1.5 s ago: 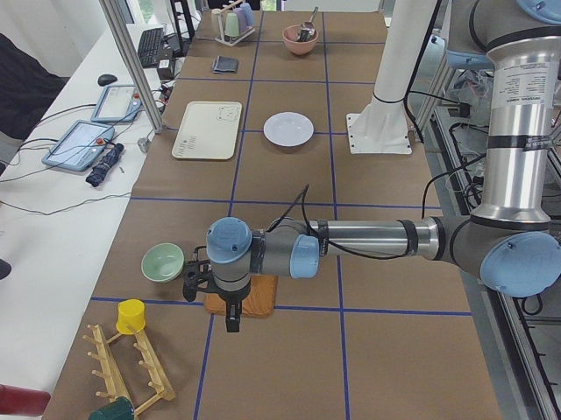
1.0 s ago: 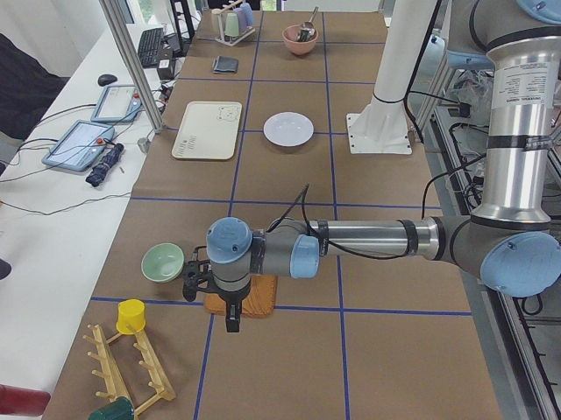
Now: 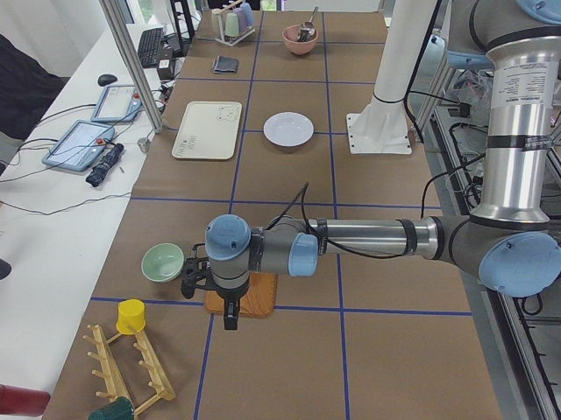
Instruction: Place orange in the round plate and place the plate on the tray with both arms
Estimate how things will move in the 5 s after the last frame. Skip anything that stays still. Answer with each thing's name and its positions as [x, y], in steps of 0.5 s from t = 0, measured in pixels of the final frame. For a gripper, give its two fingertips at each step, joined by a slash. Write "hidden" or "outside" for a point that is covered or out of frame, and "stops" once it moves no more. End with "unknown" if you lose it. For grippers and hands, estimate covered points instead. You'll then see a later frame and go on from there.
orange: hidden hidden hidden [242, 263] [242, 263] [242, 263] [242, 263] [242, 263] [242, 263] [242, 255] [242, 231]
robot's left gripper: [232, 323]/[235, 289] [226, 314]/[231, 281] [222, 287]/[227, 257] [230, 274]/[231, 247] [231, 271]/[233, 246] [235, 272]/[236, 248] [238, 276]/[240, 252] [241, 277]/[243, 253] [240, 276]/[243, 253] [240, 273]/[242, 255] [237, 243]/[239, 226]

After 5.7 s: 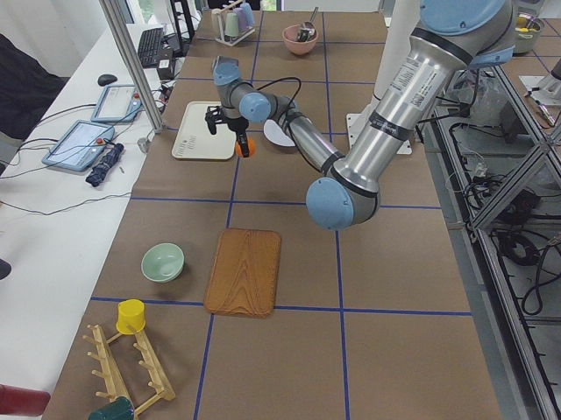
orange: [245, 147] [266, 137] [286, 127] [287, 130] stops
robot's left gripper: [247, 158]/[244, 145] [284, 134]/[279, 124] [289, 135]/[283, 124] [288, 136]/[282, 124] [285, 126]/[279, 111] [276, 126]/[271, 110] [267, 133]/[261, 117] [255, 144]/[250, 128] [237, 153]/[234, 136] [229, 162]/[228, 146] [227, 165]/[225, 148]
robot's right gripper: [278, 0]/outside [278, 0]/outside [278, 1]/outside [278, 1]/outside [277, 2]/outside [269, 16]/[271, 11] [263, 45]/[267, 40] [271, 74]/[276, 71] [280, 91]/[284, 93] [283, 96]/[286, 100] [285, 103]/[288, 107]

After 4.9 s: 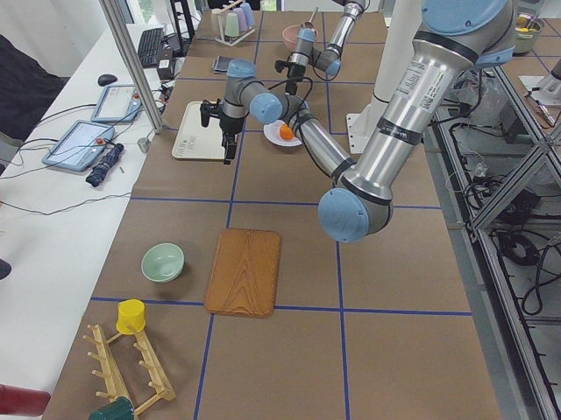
orange: [288, 131] [288, 131] [288, 132] [288, 132] [287, 133] [287, 133] [287, 134] [286, 134] [285, 137] [281, 138] [275, 138]
round white plate: [288, 129] [288, 129] [288, 129] [288, 130] [287, 130] [287, 131] [287, 132] [286, 133] [285, 136] [282, 137] [279, 137]
robot's left gripper: [227, 164]/[225, 148] [226, 166]/[224, 150] [226, 168]/[224, 151] [226, 170]/[224, 154] [226, 171]/[223, 155] stops
robot's right gripper: [284, 101]/[287, 105] [285, 107]/[288, 111] [286, 111]/[289, 114] [287, 114]/[290, 117] [287, 116]/[290, 119] [286, 118]/[290, 121] [286, 118]/[290, 122] [285, 120]/[289, 123] [285, 121]/[289, 124] [283, 122]/[287, 125] [282, 122]/[283, 123]

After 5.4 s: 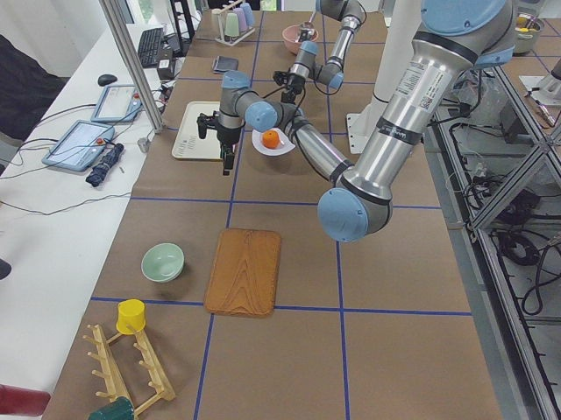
orange: [270, 139] [239, 123] [215, 114] [205, 120] [196, 126] stops
round white plate: [275, 137] [246, 120] [224, 110] [215, 117] [205, 124] stops
robot's left gripper: [226, 175]/[223, 160] [225, 177]/[223, 162] [225, 178]/[222, 163] [224, 181]/[221, 166] [223, 183]/[221, 167] [222, 182]/[220, 167] [222, 181]/[220, 166] [218, 183]/[219, 168] [208, 205]/[215, 187] [207, 260]/[217, 235] [225, 309]/[233, 279]
robot's right gripper: [280, 119]/[281, 119] [265, 110]/[266, 110] [230, 96]/[231, 97] [211, 105]/[212, 105] [211, 110]/[212, 110] [217, 111]/[223, 112] [228, 98]/[237, 93] [235, 67]/[240, 59] [246, 31]/[246, 22] [262, 13]/[260, 4] [275, 9]/[274, 2]

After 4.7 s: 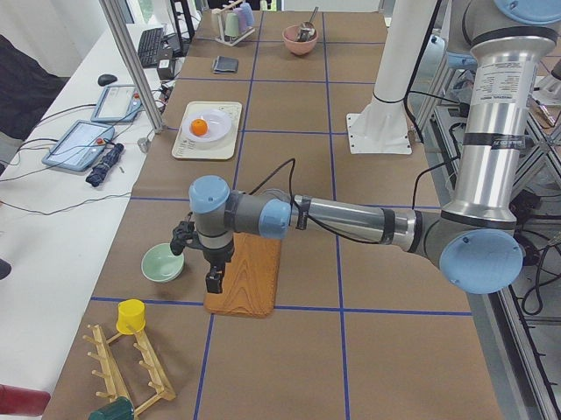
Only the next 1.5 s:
robot's left gripper: [218, 290]/[227, 262] [229, 311]/[235, 280] stops

